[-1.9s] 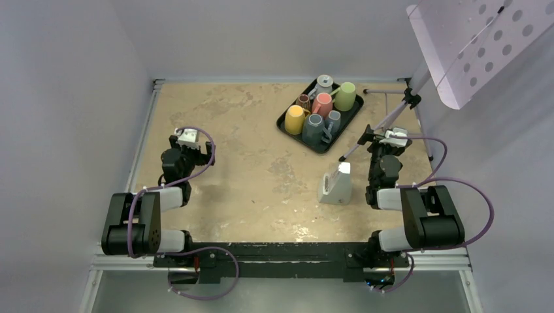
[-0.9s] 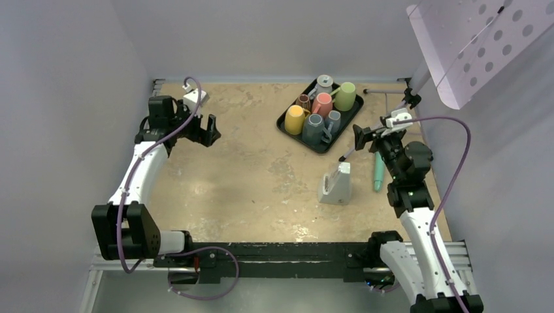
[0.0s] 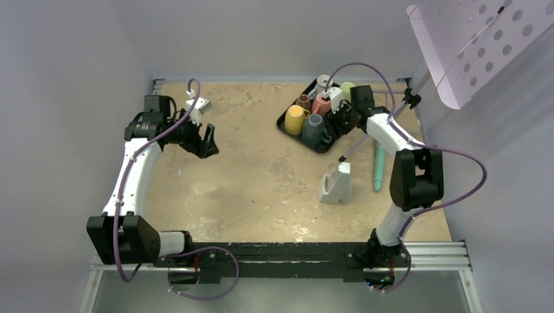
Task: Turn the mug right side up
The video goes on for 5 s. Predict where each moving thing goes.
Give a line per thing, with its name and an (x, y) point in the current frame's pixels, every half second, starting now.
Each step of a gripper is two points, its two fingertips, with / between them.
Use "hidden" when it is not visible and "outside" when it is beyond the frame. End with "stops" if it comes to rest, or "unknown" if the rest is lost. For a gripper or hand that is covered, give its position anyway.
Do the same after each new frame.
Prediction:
large dark grey-blue mug: (314, 129) (314, 129) (311, 129) (314, 121) (282, 100) (261, 85) (258, 81) (261, 88) (271, 120) (272, 114) (265, 133)
robot's left gripper: (202, 139)/(218, 150) (202, 139)/(218, 149) (202, 139)/(218, 149) (206, 139)/(222, 147) (227, 113)/(238, 114) (242, 95)/(246, 92) (246, 97)/(248, 93) (249, 103)/(252, 99) (250, 125)/(257, 121) (235, 118)/(246, 115) (228, 92)/(245, 97)
robot's right gripper: (328, 134)/(336, 126) (320, 139)/(327, 133) (318, 139)/(319, 137) (322, 136)/(324, 135) (290, 114)/(292, 113) (259, 103)/(260, 101) (251, 99)/(252, 98) (254, 104)/(255, 103) (264, 135)/(265, 135) (272, 130)/(273, 130) (273, 145)/(273, 144)

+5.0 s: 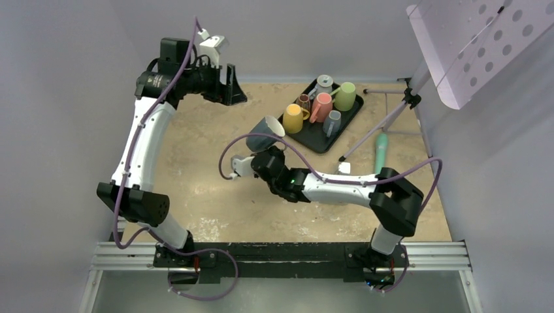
large dark grey-blue mug: (264, 135) (255, 150) (253, 151) (251, 151) (246, 143) (242, 134) stops
robot's left gripper: (230, 92)/(246, 98) (246, 127)/(260, 137) (245, 145)/(248, 148) (244, 145)/(245, 145) (236, 131)/(237, 131) (233, 124)/(234, 124) (231, 118)/(243, 125) (228, 108)/(242, 116) (227, 113)/(242, 120) stops
robot's right gripper: (273, 146)/(273, 145) (266, 158)/(266, 157) (264, 159)/(264, 158) (268, 163)/(264, 155) (267, 166)/(266, 154) (288, 125)/(298, 115) (306, 106)/(315, 100) (294, 104)/(303, 102) (296, 115)/(304, 114) (300, 126)/(310, 123) (301, 133)/(310, 130)

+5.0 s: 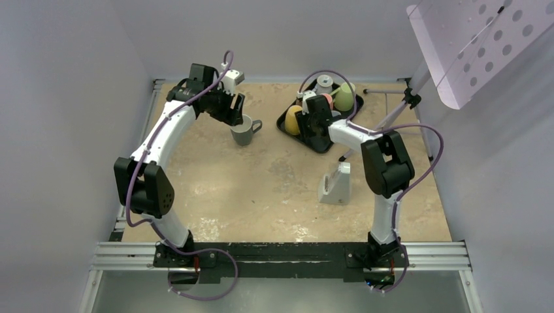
yellow mug: (294, 120) (294, 119) (286, 88) (261, 90) (238, 100) (206, 128) (209, 142) (211, 148) stops
small grey mug: (332, 123) (332, 123) (332, 123) (332, 123) hidden hidden (332, 123) hidden hidden (321, 113) (293, 92)
robot's left gripper: (229, 115)/(242, 122) (229, 115)/(244, 123) (239, 106)/(254, 111) (258, 92)/(265, 93) (254, 101)/(255, 101) (208, 140)/(209, 142) (212, 154)/(213, 155) (215, 156)/(217, 158) (212, 147)/(219, 155) (221, 125)/(235, 137) (254, 113)/(264, 115)
robot's right gripper: (301, 132)/(310, 129) (302, 127)/(303, 126) (290, 95)/(292, 95) (266, 105)/(267, 105) (257, 121)/(266, 118) (297, 113)/(314, 111) (322, 119)/(335, 121) (329, 122)/(339, 125) (331, 129)/(332, 129) (332, 114)/(334, 114) (285, 105)/(286, 105)

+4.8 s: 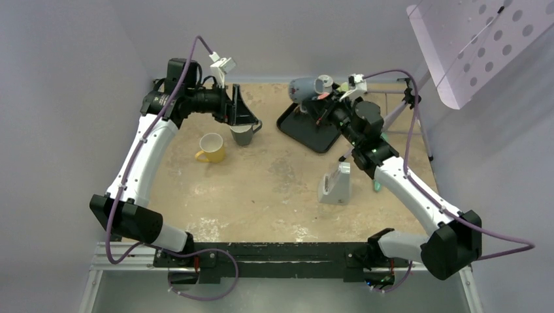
small grey mug: (304, 90) (270, 96) (259, 95) (248, 137) (236, 163) (230, 170) stops
pink mug: (322, 106) (324, 107) (323, 106) (323, 106) (323, 106) (323, 106) (324, 108) (327, 89) (295, 78) (271, 82) (242, 105)
robot's left gripper: (246, 116)/(258, 120) (257, 108)/(265, 108) (261, 102)/(261, 102) (244, 123)/(246, 124) (233, 171)/(234, 173) (233, 179)/(233, 181) (236, 166)/(239, 176) (231, 133)/(242, 147) (255, 97)/(266, 101) (268, 89)/(268, 89) (250, 111)/(251, 112)
robot's right gripper: (304, 102)/(306, 102) (270, 110)/(271, 110) (257, 113)/(258, 113) (259, 117)/(272, 118) (312, 104)/(328, 107) (316, 110)/(329, 113) (325, 111)/(326, 111) (332, 109)/(334, 109) (298, 90)/(299, 90) (271, 98)/(271, 98) (274, 113)/(286, 113)

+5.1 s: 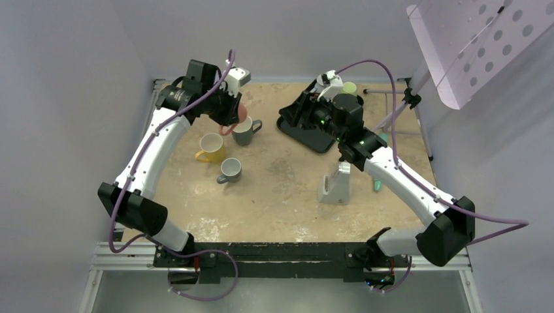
pink mug: (232, 114) (199, 124) (201, 128) stops
light green mug: (345, 96) (345, 96) (345, 96) (345, 96) (344, 99) (344, 103) (337, 117) (337, 117) hidden hidden (315, 63)
robot's left gripper: (236, 118)/(237, 119) (205, 128)/(207, 129) (210, 135)/(211, 135) (205, 130)/(216, 136) (196, 114)/(211, 123) (198, 122)/(212, 130) (200, 124)/(214, 132) (203, 123)/(217, 131) (205, 125)/(219, 133) (206, 123)/(221, 133) (233, 104)/(245, 109)
robot's right gripper: (281, 110)/(295, 110) (288, 111)/(306, 111) (304, 105)/(321, 106) (328, 87)/(343, 93) (339, 78)/(356, 83) (342, 88)/(357, 88) (330, 108)/(348, 103) (328, 103)/(345, 102) (325, 123)/(336, 124) (334, 127)/(336, 127) (306, 83)/(309, 83)

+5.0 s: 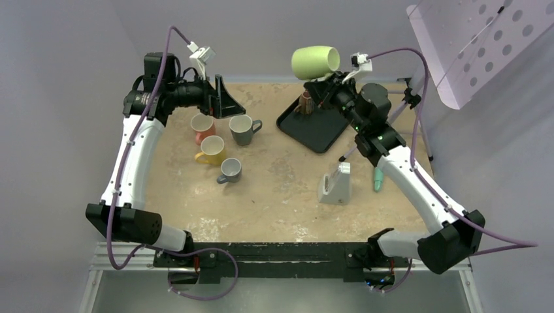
light green mug: (315, 63) (276, 74) (252, 86) (205, 129) (193, 174) (194, 183) stops
small brown striped mug: (305, 103) hidden (305, 103) hidden hidden (305, 103) (305, 103) (305, 103) (305, 104) (308, 109) (293, 102)
robot's left gripper: (232, 104)/(245, 109) (251, 86)/(256, 87) (252, 89)/(253, 89) (205, 138)/(207, 139) (194, 186)/(195, 188) (198, 189)/(201, 195) (198, 172)/(206, 185) (203, 165)/(211, 179) (205, 166)/(213, 179) (219, 156)/(229, 167) (250, 123)/(258, 123)
robot's right gripper: (308, 83)/(310, 83) (260, 106)/(261, 106) (245, 111)/(251, 110) (269, 114)/(286, 109) (285, 102)/(303, 99) (306, 88)/(324, 88) (314, 82)/(330, 84) (299, 89)/(317, 90) (303, 98)/(313, 99) (306, 105)/(319, 105) (296, 93)/(308, 91)

